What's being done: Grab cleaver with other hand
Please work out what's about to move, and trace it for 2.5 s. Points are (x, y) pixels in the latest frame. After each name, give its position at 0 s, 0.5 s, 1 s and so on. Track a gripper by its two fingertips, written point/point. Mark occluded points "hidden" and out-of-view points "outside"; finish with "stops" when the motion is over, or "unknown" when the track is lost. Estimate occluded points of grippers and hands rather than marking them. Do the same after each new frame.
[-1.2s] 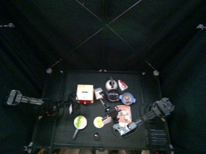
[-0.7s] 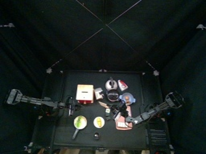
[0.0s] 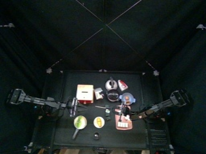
left gripper: (88, 107)/(87, 110) (91, 104)/(88, 113) (93, 104)/(91, 113) (95, 103)/(93, 112) (95, 104)/(95, 111) (96, 107)/(95, 110)

